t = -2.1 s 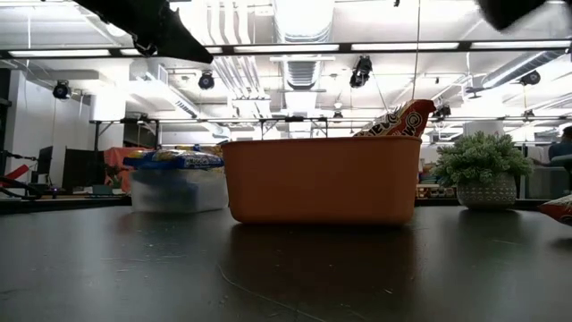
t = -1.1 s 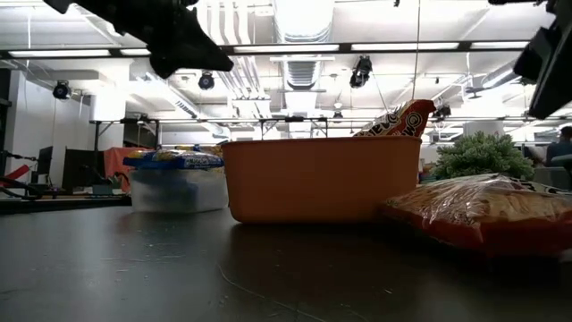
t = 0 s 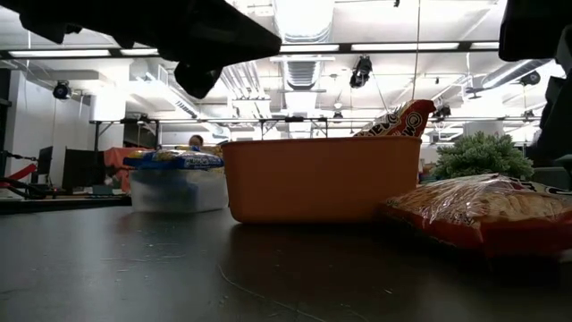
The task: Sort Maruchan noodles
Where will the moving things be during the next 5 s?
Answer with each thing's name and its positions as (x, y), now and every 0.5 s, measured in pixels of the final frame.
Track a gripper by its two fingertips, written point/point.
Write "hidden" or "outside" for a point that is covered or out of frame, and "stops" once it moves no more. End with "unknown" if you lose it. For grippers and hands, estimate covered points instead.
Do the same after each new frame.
red Maruchan ramen packet: (493, 216) (493, 216) (493, 216) (491, 218) (489, 219) (488, 220) (487, 221) (468, 221) (458, 220) stops
orange plastic bin: (322, 181) (322, 181) (323, 181) (328, 181) (332, 181) stops
left gripper: (281, 42)/(277, 48) (319, 41)/(315, 49) (358, 50)/(353, 59) (397, 73)/(392, 81) (435, 96)/(431, 104) (475, 122)/(470, 130) (523, 157)/(516, 167) (440, 193)/(433, 200) (383, 211)/(377, 217) (402, 227)/(393, 233) (402, 238)/(393, 244)
right gripper: (561, 157)/(528, 154) (567, 159)/(544, 176) (563, 158)/(549, 188) (545, 152)/(537, 185) (527, 145)/(524, 182) (513, 153)/(517, 187) (509, 174)/(518, 201) (511, 154)/(517, 193) (496, 145)/(506, 186) (481, 155)/(495, 191) (477, 160)/(493, 199)

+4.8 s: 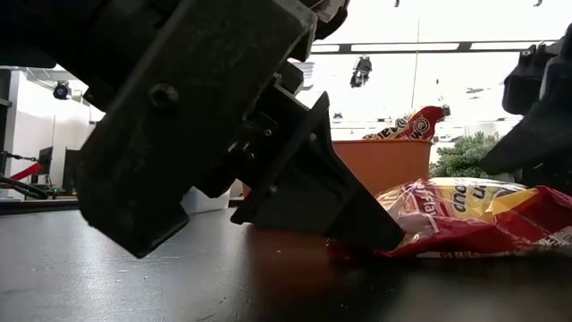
red Maruchan ramen packet: (460, 219) (460, 219) (460, 218) (460, 215) (460, 213) (460, 211) (463, 208) (450, 178) (408, 108) (366, 38) (318, 81)
left gripper: (402, 237)/(393, 243) (401, 239)/(392, 245) (402, 239)/(393, 245) (403, 239)/(394, 245) (403, 239)/(394, 245) (404, 239)/(395, 245) (407, 230)/(398, 236) (410, 216)/(401, 224) outside outside outside
right gripper: (480, 167)/(493, 201) (473, 150)/(492, 197) (464, 144)/(486, 195) (462, 147)/(485, 197) (462, 153)/(484, 198) (460, 164)/(479, 198) (462, 168)/(477, 191) (461, 136)/(470, 156) (441, 68)/(449, 87) (420, 0)/(429, 18) (333, 43)/(341, 50)

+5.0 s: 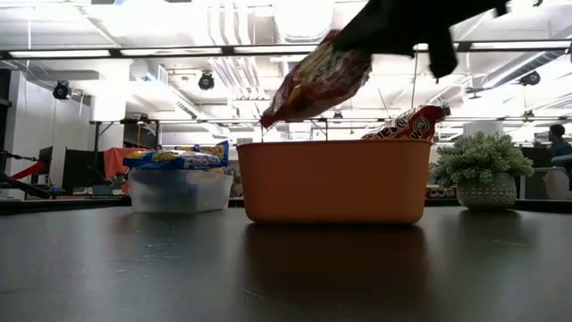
red Maruchan ramen packet: (318, 81) (309, 108) (295, 119) (296, 129) (308, 139) (319, 148) (324, 152) stops
left gripper: outside (258, 28)/(255, 33) (242, 32)/(238, 36) (240, 48)/(236, 52) (247, 73)/(244, 77) (255, 98)/(252, 102) (246, 84)/(243, 88) (210, 47)/(207, 52) (169, 49)/(167, 54) (160, 63)/(157, 67) (153, 73)/(150, 77)
right gripper: (333, 43)/(341, 50) (324, 74)/(333, 77) (302, 87)/(312, 90) (299, 75)/(308, 79) (308, 46)/(315, 51) (317, 17)/(322, 24) (363, 30)/(367, 36) (402, 46)/(405, 50) (412, 37)/(415, 42) (416, 42)/(419, 47) (431, 38)/(434, 43)

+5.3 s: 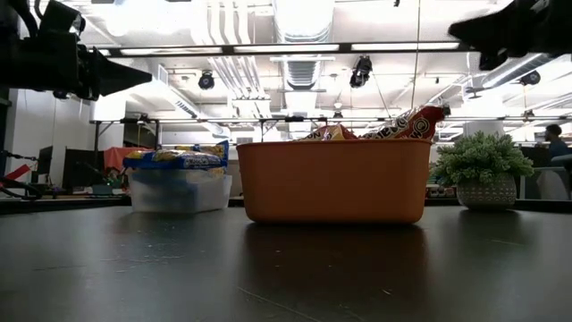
left gripper: (152, 76)/(149, 80) (152, 80)/(149, 83) (152, 89)/(149, 92) stops
right gripper: (449, 28)/(451, 33) (455, 42)/(458, 47) (444, 76)/(447, 80) (442, 91)/(445, 95) stops

